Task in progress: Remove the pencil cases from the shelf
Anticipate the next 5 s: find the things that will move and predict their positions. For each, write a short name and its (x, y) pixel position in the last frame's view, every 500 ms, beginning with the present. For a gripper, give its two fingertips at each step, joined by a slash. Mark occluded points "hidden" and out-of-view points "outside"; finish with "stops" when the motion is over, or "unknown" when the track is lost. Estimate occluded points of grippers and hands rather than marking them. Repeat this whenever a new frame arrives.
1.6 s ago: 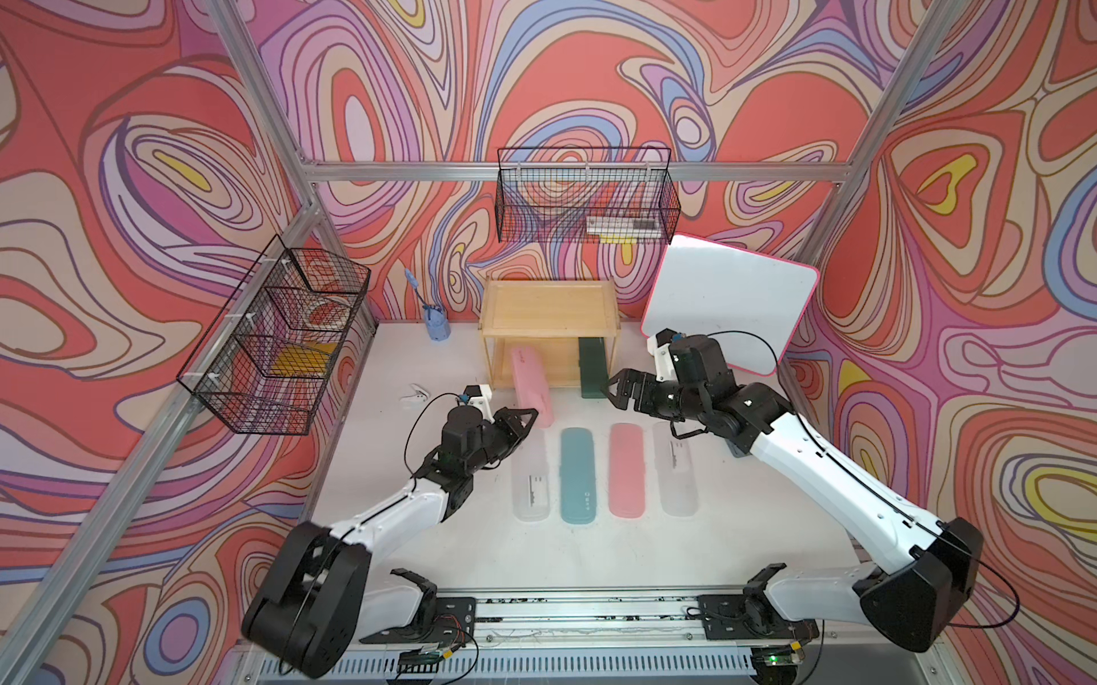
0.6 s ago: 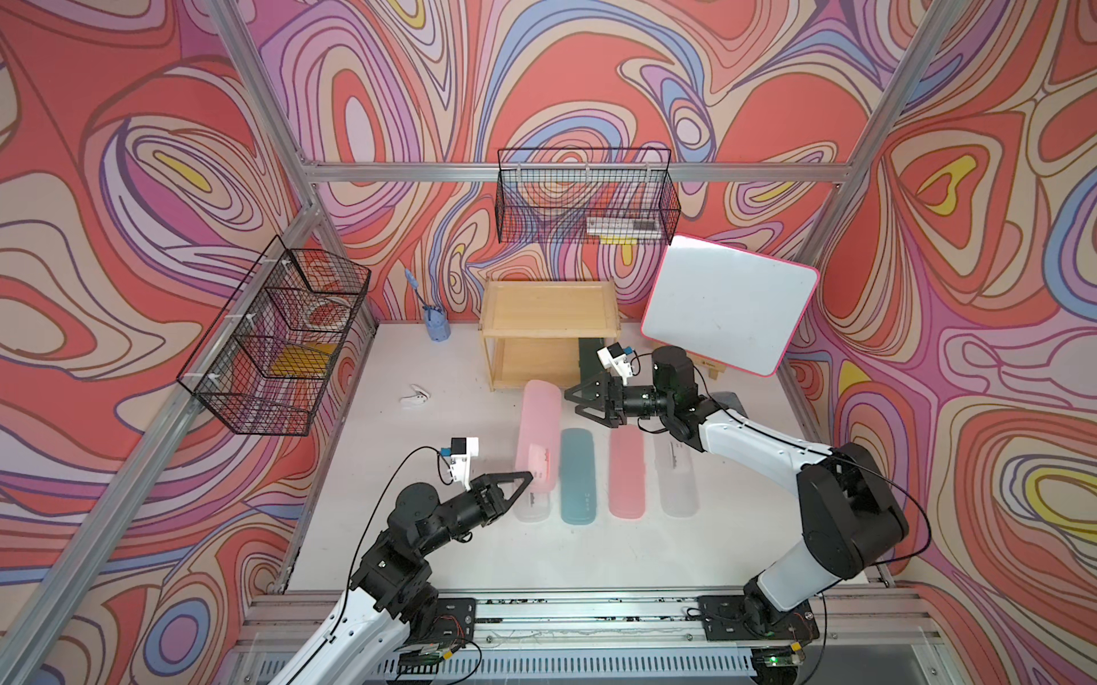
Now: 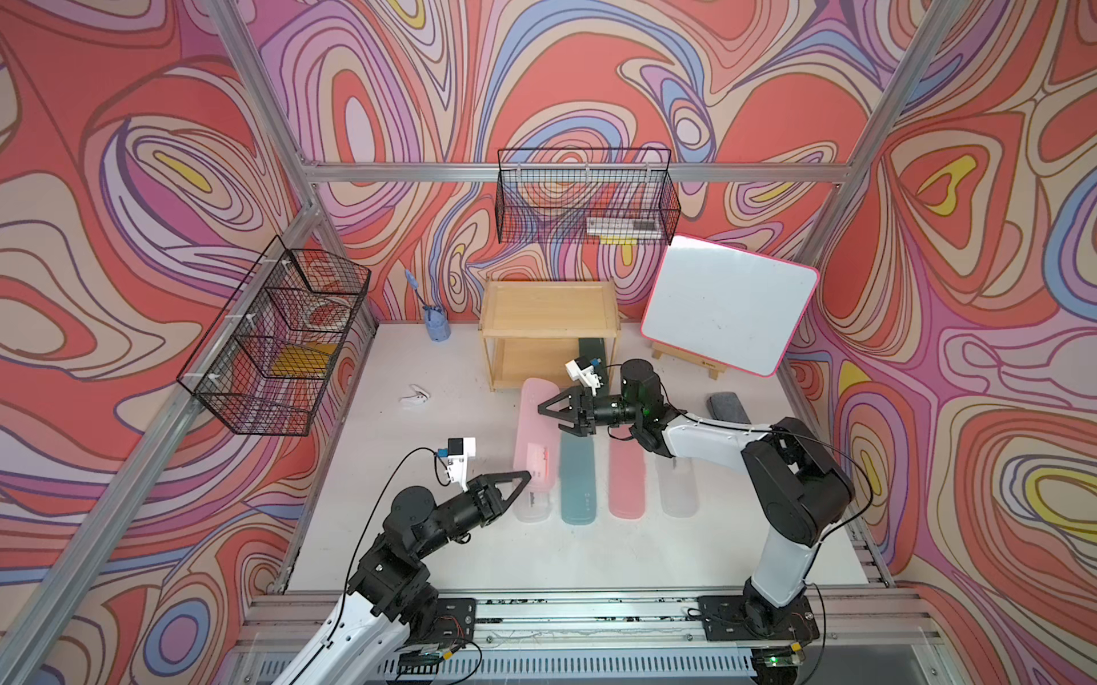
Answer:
translucent pink pencil case: (537, 433) (545, 426) (553, 423) (563, 447) (559, 449) (557, 448) (553, 446) (546, 446) (520, 457) (476, 484) (482, 487)
robot's left gripper: (527, 477)/(529, 476) (520, 488)/(529, 479) (492, 462)/(529, 458) (535, 445)/(579, 460) (544, 445)/(587, 459) (536, 448)/(576, 456) (534, 452)/(576, 457) (540, 453)/(571, 456) (507, 464)/(541, 464) (452, 502)/(486, 497) (470, 493)/(503, 493)
robot's right gripper: (539, 409)/(545, 421) (541, 411)/(541, 415) (557, 397)/(563, 399) (561, 422)/(570, 424) (554, 420)/(562, 421) (554, 420)/(562, 421) (552, 417)/(559, 418) (548, 416)/(558, 416) (541, 413)/(576, 416) (603, 389)/(639, 396) (606, 398)/(643, 405)

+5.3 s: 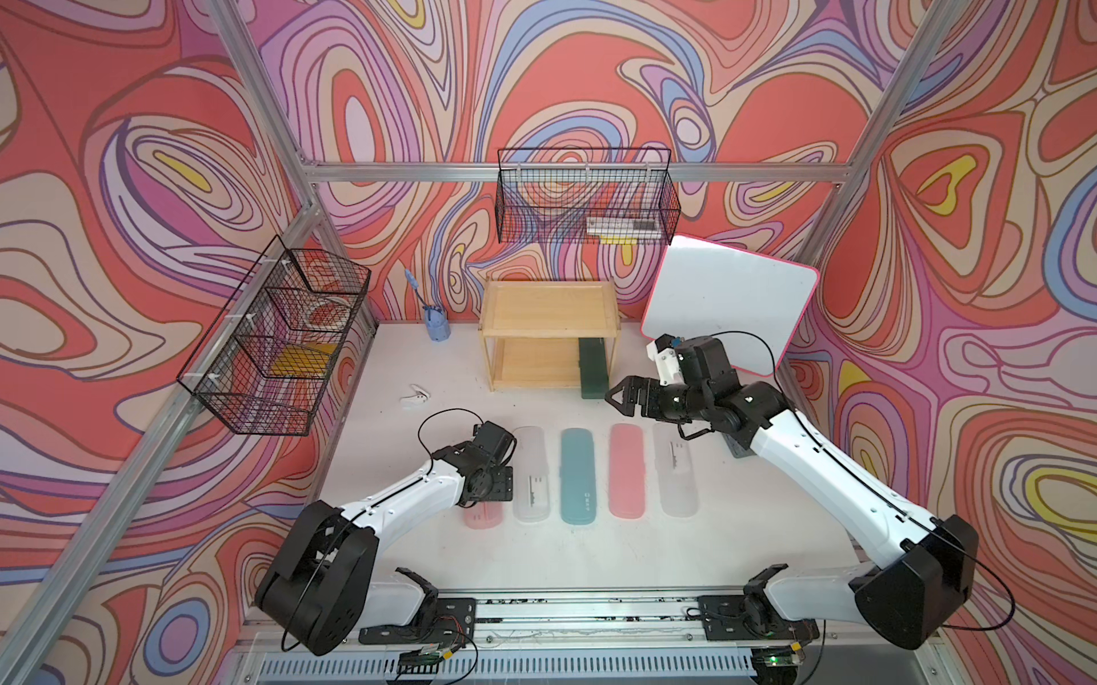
dark green pencil case: (593, 366) (593, 366) (593, 366) (593, 366) (593, 366) (593, 366) (593, 366) (593, 366) (586, 372) (574, 390) (568, 394)
robot's left gripper: (467, 487)/(504, 487) (471, 468)/(514, 467) (533, 425)/(568, 413) (577, 383)/(618, 382) (571, 396)/(609, 401) (578, 392)/(616, 396) (579, 391)/(616, 393) (582, 392)/(611, 393) (577, 397)/(603, 398) (562, 415)/(589, 417) (554, 419)/(584, 420)
robot's right gripper: (608, 397)/(644, 404) (611, 398)/(648, 405) (631, 391)/(668, 401) (650, 384)/(687, 396) (655, 385)/(691, 397) (656, 385)/(691, 398) (653, 389)/(688, 401) (653, 385)/(688, 397) (653, 387)/(688, 398) (654, 388)/(688, 400) (647, 394)/(676, 408)

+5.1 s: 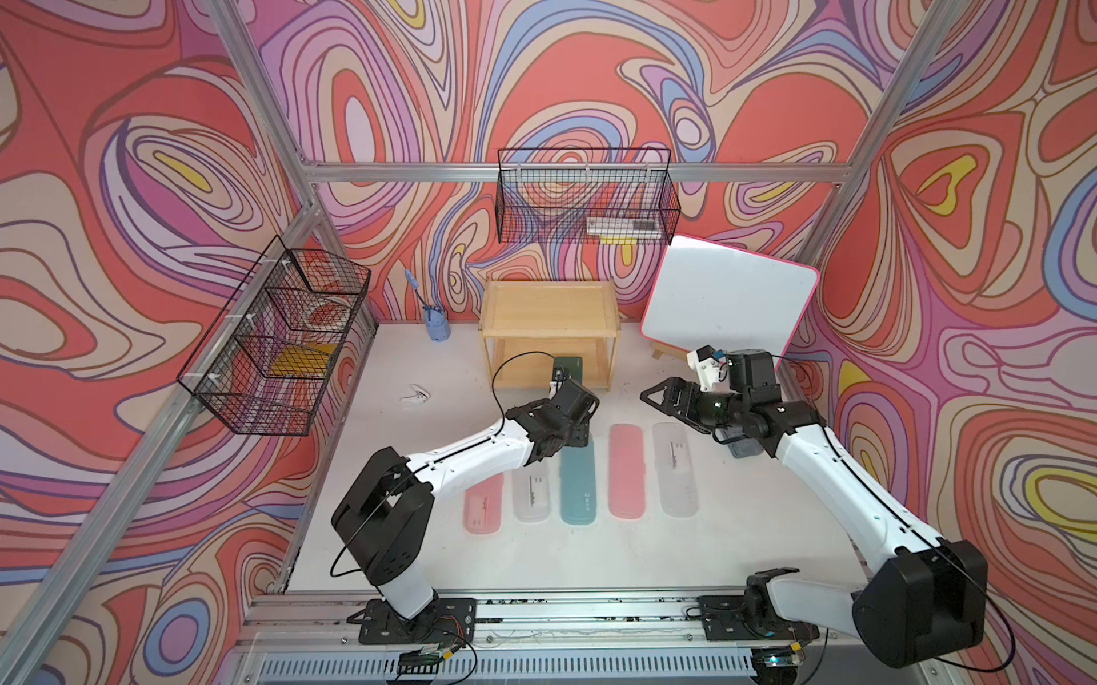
dark green pencil case: (567, 394) (562, 411) (540, 433) (494, 460) (427, 490) (438, 503) (435, 510) (435, 510) (435, 510) (435, 510) (429, 482)
robot's left gripper: (552, 422)/(582, 424) (542, 451)/(575, 455) (547, 477)/(581, 484) (454, 506)/(490, 501) (421, 530)/(454, 513) (430, 540)/(462, 522) (406, 514)/(449, 484) (411, 499)/(452, 472) (414, 513)/(454, 489) (421, 513)/(446, 499) (413, 479)/(444, 469)
robot's right gripper: (643, 396)/(670, 411) (616, 404)/(631, 422) (587, 401)/(609, 417) (597, 404)/(622, 416) (582, 401)/(607, 412) (577, 403)/(601, 414) (572, 396)/(595, 407) (575, 393)/(597, 406) (575, 393)/(598, 406) stops

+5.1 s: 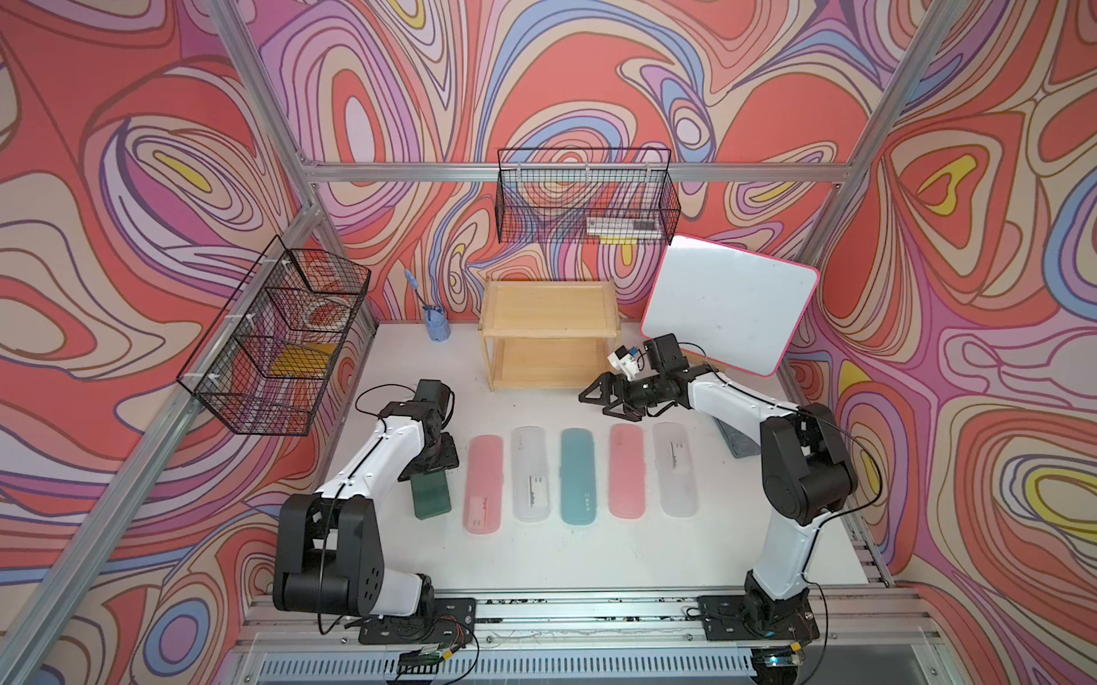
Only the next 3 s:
robot's left gripper: (410, 473)/(444, 465) (420, 473)/(453, 471) (410, 471)/(455, 469) (406, 442)/(450, 435) (417, 427)/(459, 424) (417, 417)/(459, 414) (421, 416)/(463, 414)
robot's right gripper: (581, 399)/(603, 412) (584, 395)/(606, 409) (591, 398)/(614, 411) (652, 366)/(692, 369) (682, 395)/(725, 396) (693, 399)/(734, 402) (693, 396)/(734, 400)

